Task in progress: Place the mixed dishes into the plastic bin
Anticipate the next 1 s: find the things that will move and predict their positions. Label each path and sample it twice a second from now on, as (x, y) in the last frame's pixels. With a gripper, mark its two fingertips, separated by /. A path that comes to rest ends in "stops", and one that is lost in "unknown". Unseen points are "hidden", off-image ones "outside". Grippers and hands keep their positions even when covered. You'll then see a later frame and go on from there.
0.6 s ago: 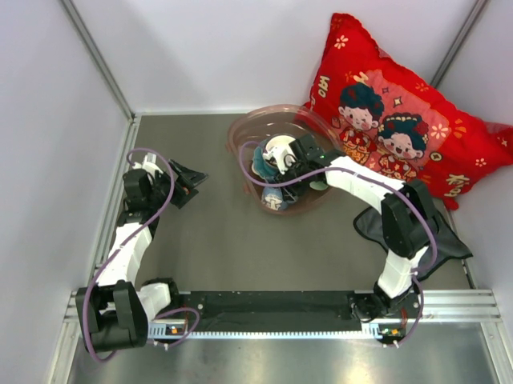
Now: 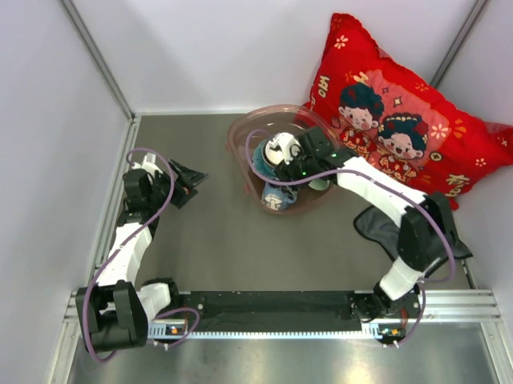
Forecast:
robot's left gripper: (197, 190)/(207, 175) (173, 184)/(189, 166) (155, 192)/(174, 173)
robot's right gripper: (283, 191)/(293, 178) (309, 173)/(337, 157) (343, 202)/(373, 196)

